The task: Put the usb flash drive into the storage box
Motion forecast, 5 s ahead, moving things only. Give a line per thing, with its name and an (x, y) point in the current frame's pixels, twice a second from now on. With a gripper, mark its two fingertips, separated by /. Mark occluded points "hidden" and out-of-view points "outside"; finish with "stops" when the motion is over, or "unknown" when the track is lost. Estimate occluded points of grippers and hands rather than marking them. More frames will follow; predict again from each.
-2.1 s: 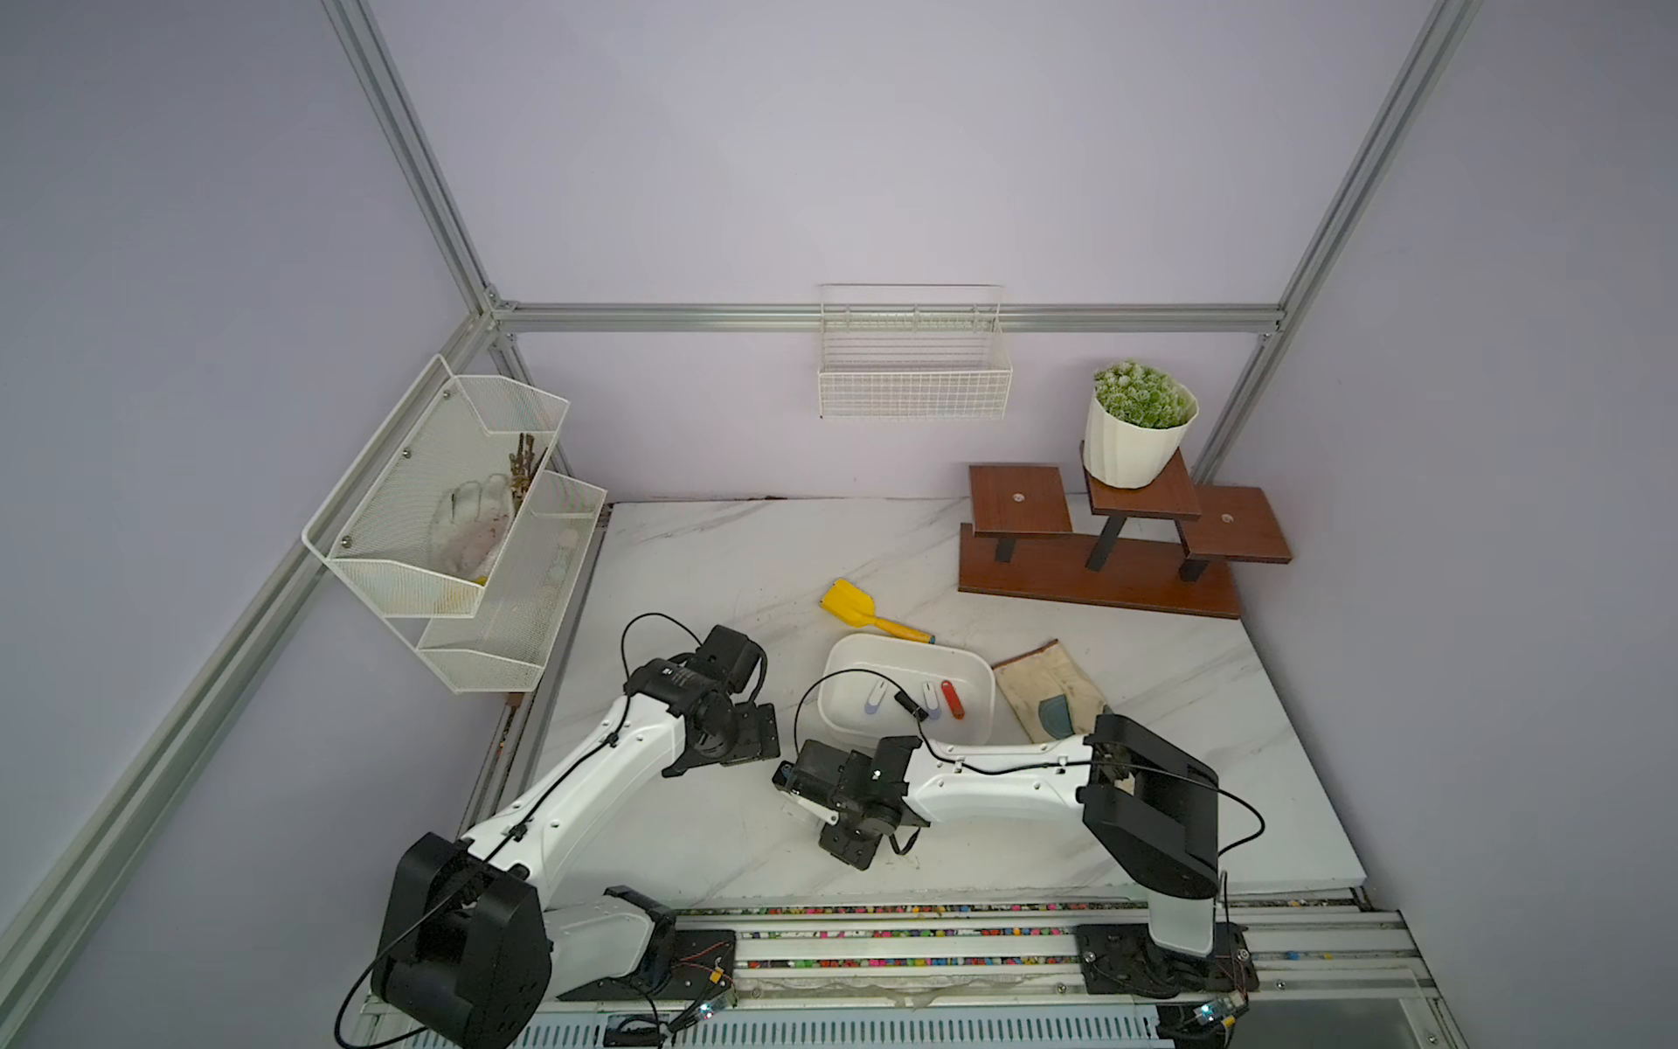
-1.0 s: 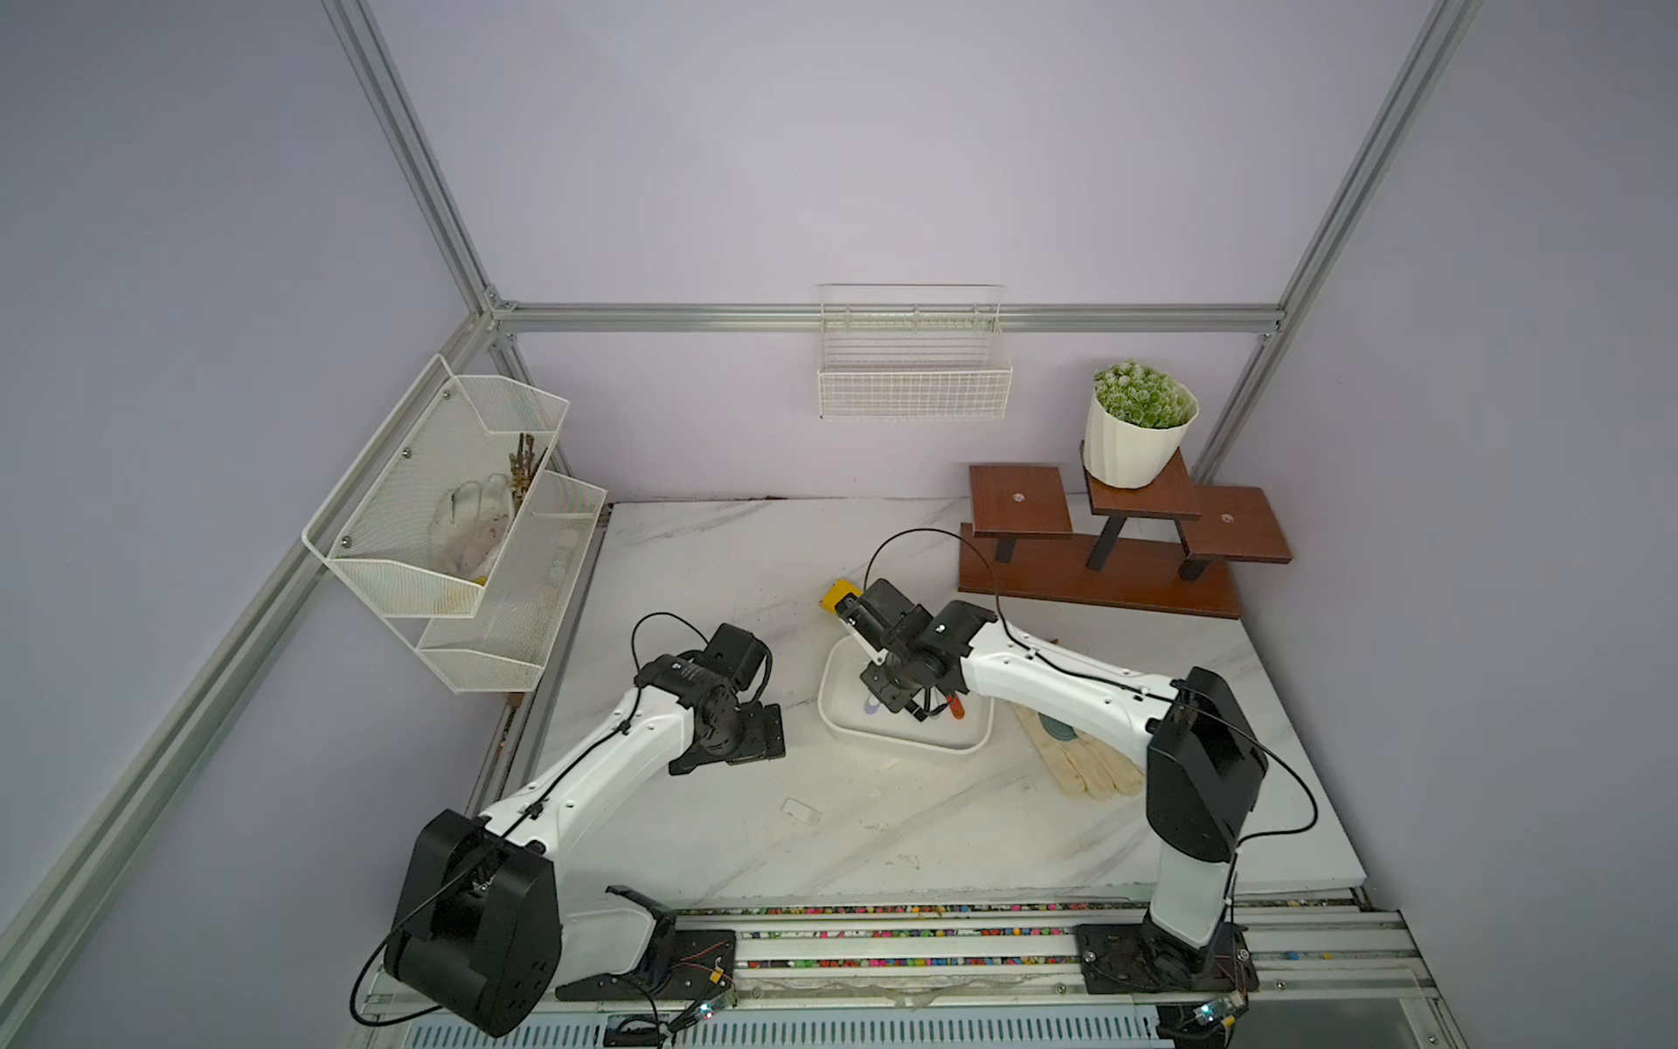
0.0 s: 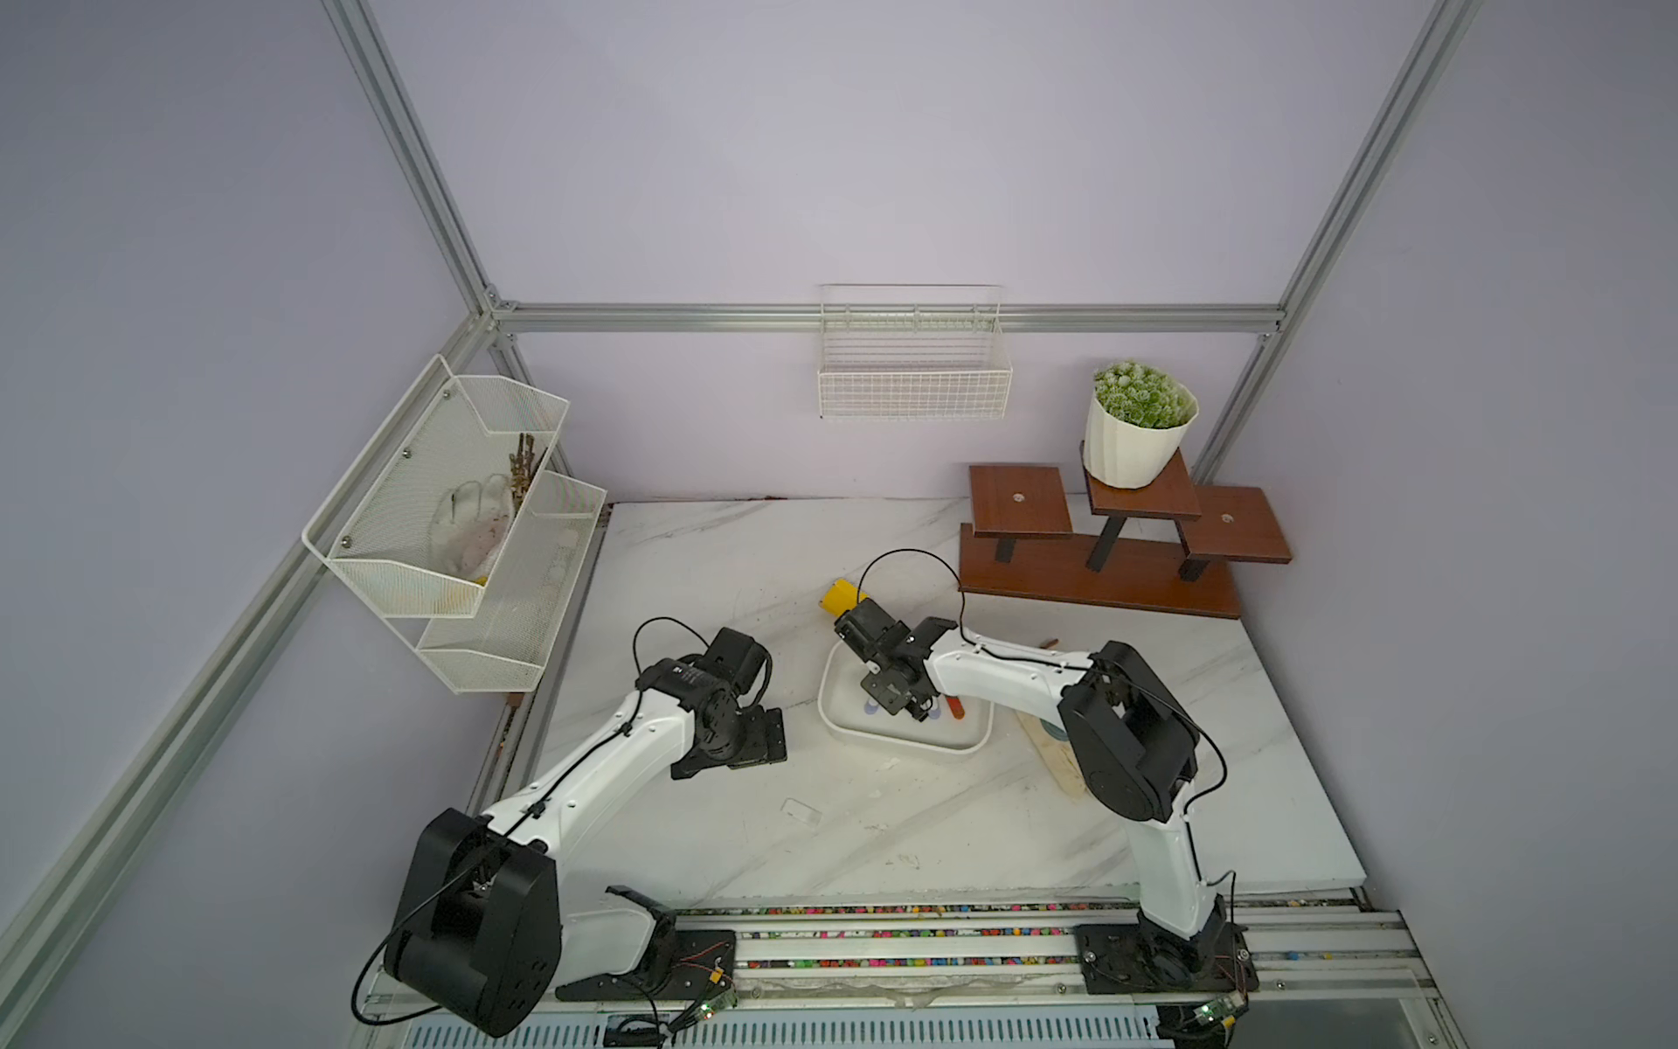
robot's left gripper: (706, 763)/(774, 750) (706, 763)/(775, 751) (707, 763)/(775, 751) (731, 784)/(793, 775) (785, 819)/(786, 819) (814, 823)/(815, 823) (779, 786)/(837, 784) (755, 799)/(813, 800) (778, 790)/(832, 802) (787, 796)/(836, 807) (782, 816)/(827, 825)
robot's right gripper: (894, 678)/(901, 671) (899, 683)/(906, 675) (894, 686)/(912, 668) (904, 644)/(917, 634) (915, 655)/(925, 649) (922, 654)/(932, 647) stops

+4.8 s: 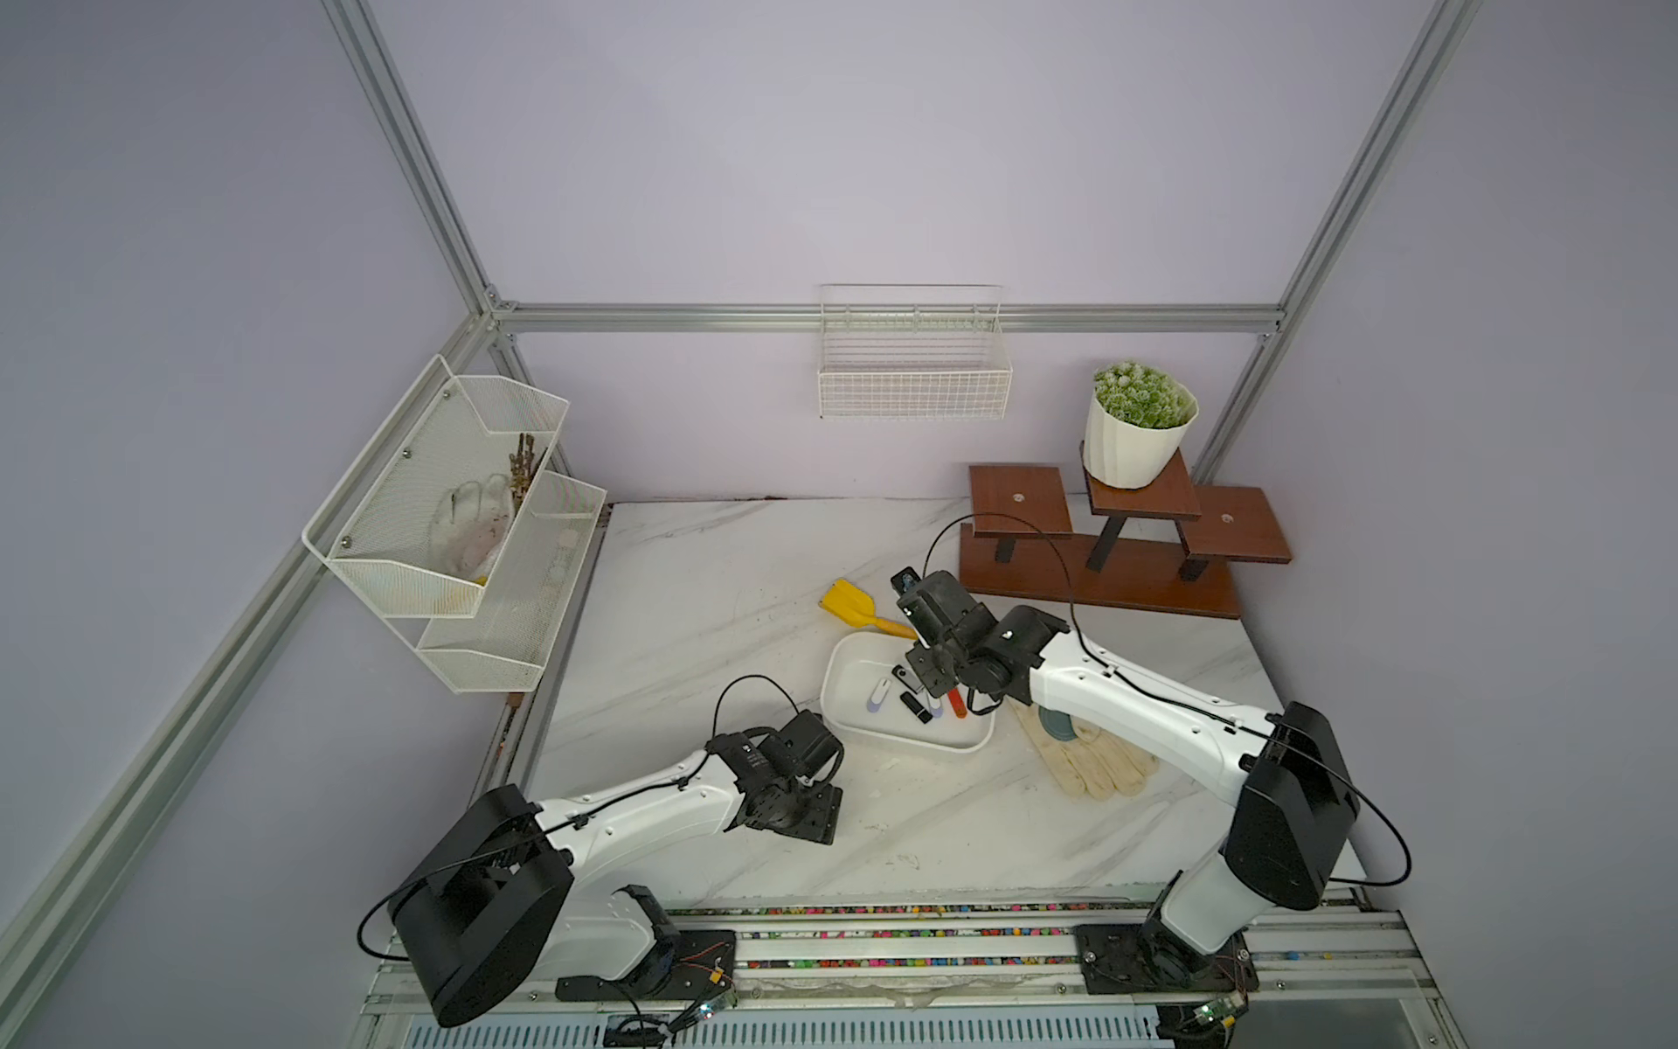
robot's left gripper: (786, 813)/(833, 822) (780, 805)/(824, 814) (792, 805)/(822, 813) (798, 809)/(810, 812) (802, 780)/(814, 784) (843, 647)/(854, 650) (861, 667)/(871, 671) (867, 683)/(877, 687) (863, 681)/(873, 685) (854, 677)/(874, 685) (844, 650)/(884, 664)
robot's right gripper: (930, 651)/(942, 644) (930, 651)/(942, 644) (933, 649)/(944, 641) (935, 649)/(945, 642) (938, 646)/(948, 640) (969, 626)/(979, 621) (980, 627)/(991, 622) stops

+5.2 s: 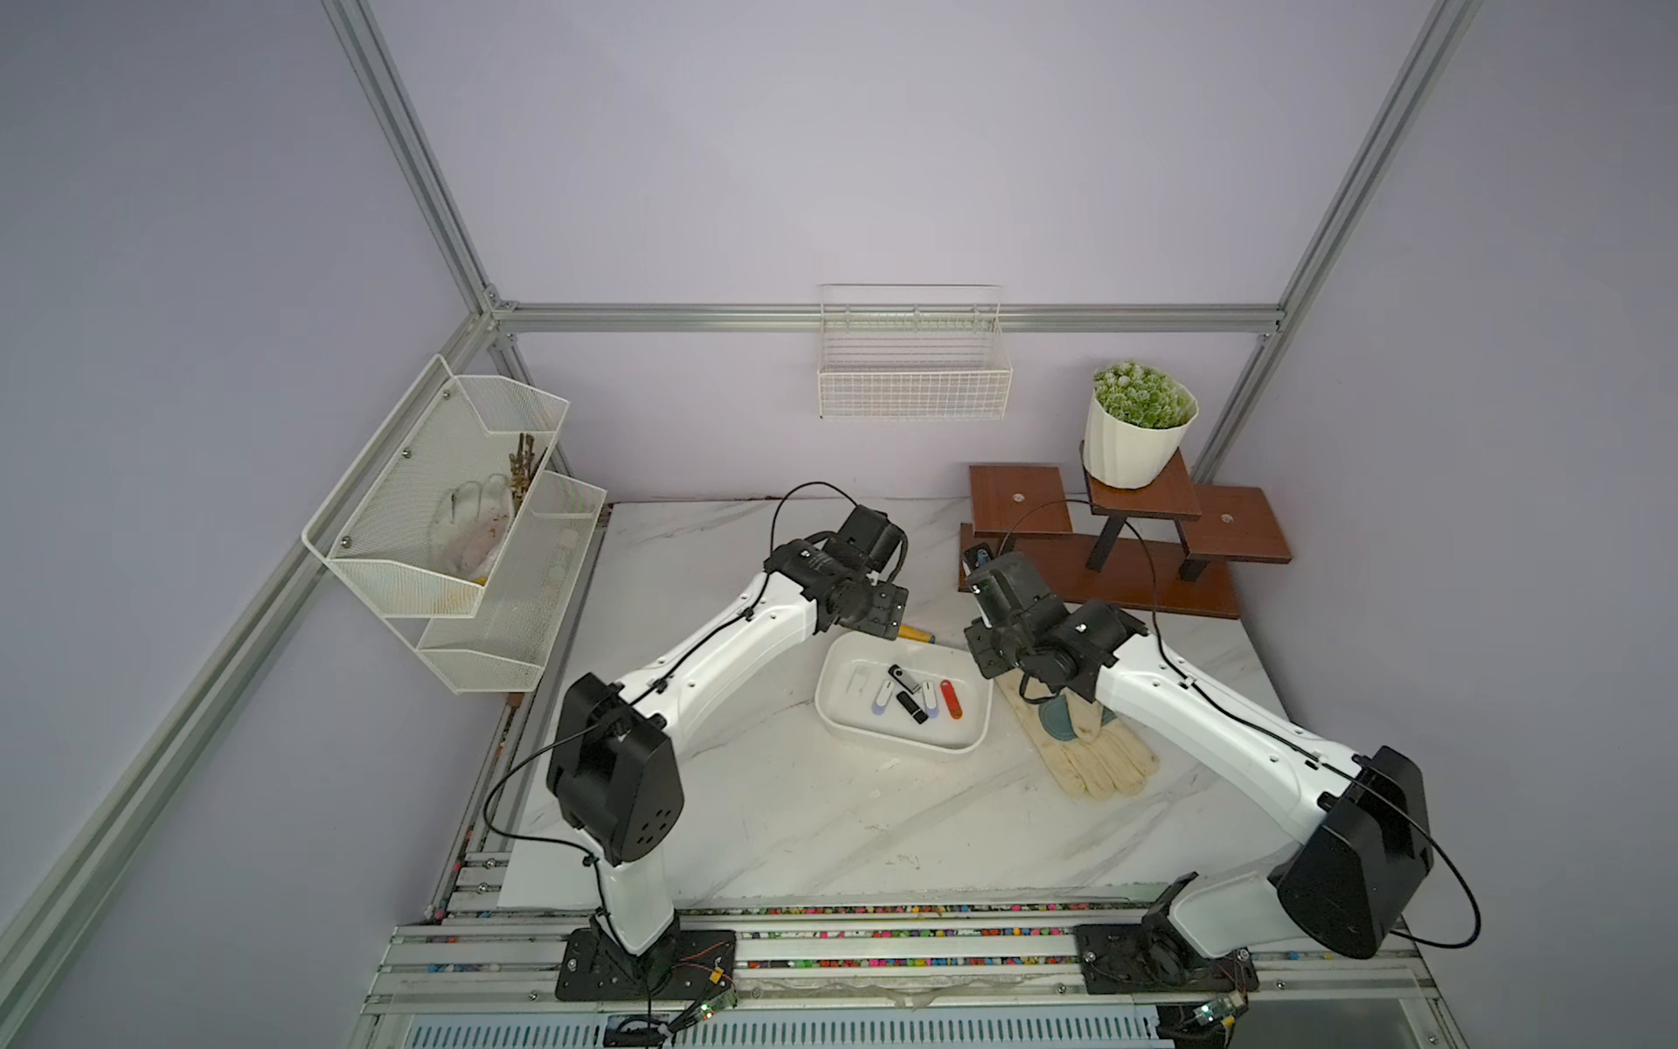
robot's left gripper: (834, 597)/(889, 613) (649, 680)/(719, 675) (622, 700)/(692, 690) (628, 668)/(696, 662) (629, 647)/(696, 640) stops
robot's right gripper: (985, 633)/(1002, 626) (1026, 626)/(1092, 622) (1091, 641)/(1159, 657) (1090, 636)/(1157, 653) (1079, 653)/(1147, 664) (1076, 633)/(1144, 644) stops

